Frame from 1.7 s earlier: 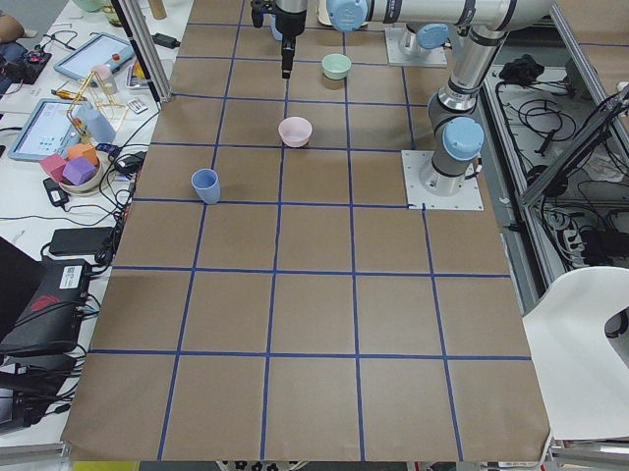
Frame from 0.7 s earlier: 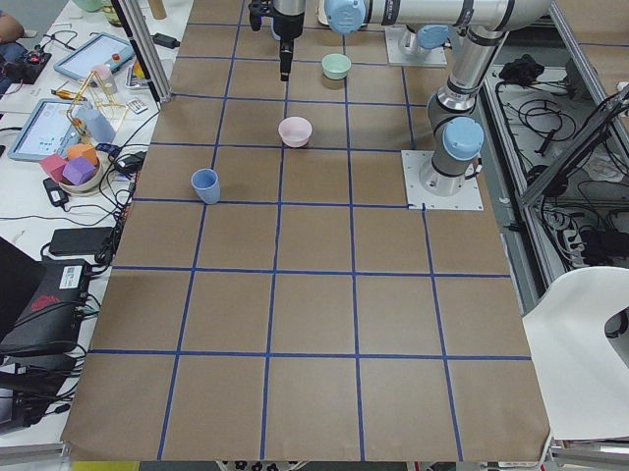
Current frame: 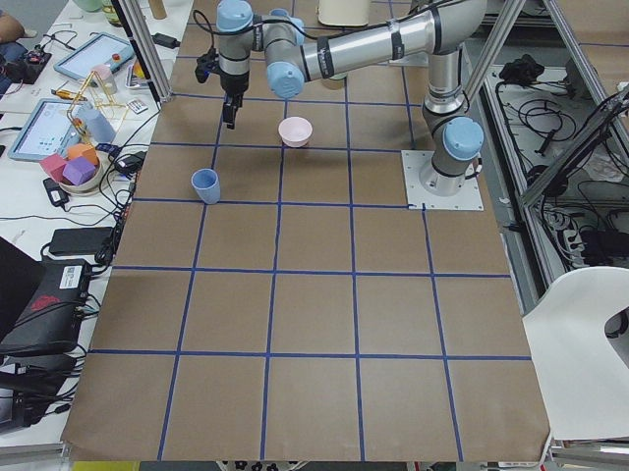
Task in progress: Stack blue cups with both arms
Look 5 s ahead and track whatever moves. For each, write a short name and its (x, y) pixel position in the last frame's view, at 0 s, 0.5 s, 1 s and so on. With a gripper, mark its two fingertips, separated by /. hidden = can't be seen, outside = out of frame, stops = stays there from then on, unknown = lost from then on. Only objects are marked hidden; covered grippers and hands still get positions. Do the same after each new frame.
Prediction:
blue cup: (206, 186) (206, 186) (207, 187) (207, 187) (207, 188) (220, 148) (235, 101) (248, 85) (261, 86) (272, 86) (273, 86)
right gripper: (229, 129)/(231, 123) (205, 154)/(209, 148) (192, 172)/(197, 166) (199, 177)/(203, 171) (205, 182)/(208, 176) (219, 142)/(222, 136) (234, 94)/(237, 89) (248, 77)/(250, 72) (261, 78)/(262, 74) (270, 78)/(271, 73) (265, 66)/(265, 61)

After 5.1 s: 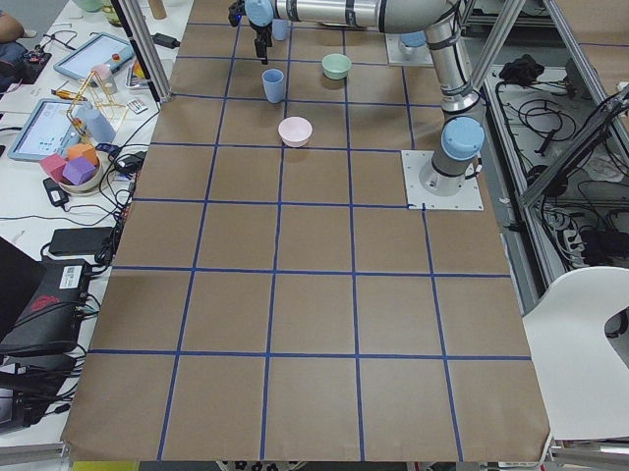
blue cup: (279, 25) (279, 24) (278, 23) (278, 23) (275, 34) (272, 45) (270, 57) (270, 61) (270, 65) (271, 69) (271, 74)
right gripper: (263, 64)/(263, 58) (272, 69)/(272, 63) (281, 73)/(281, 68) (290, 78)/(291, 73) stops
left gripper: outside outside outside (275, 15)/(276, 10) (274, 25)/(275, 20) (273, 36)/(273, 31) (271, 46)/(271, 41) (272, 50)/(272, 45) (271, 50)/(271, 45) (267, 46)/(267, 41) (264, 42)/(264, 37)

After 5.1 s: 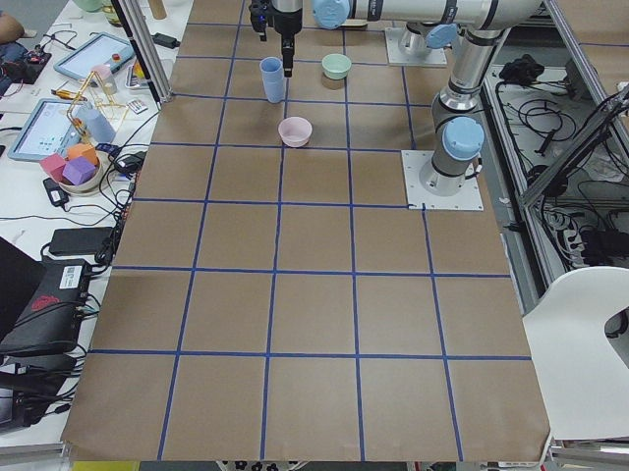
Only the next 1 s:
left gripper: (263, 41)/(263, 36) (277, 28)/(277, 23) (280, 25)/(280, 20)

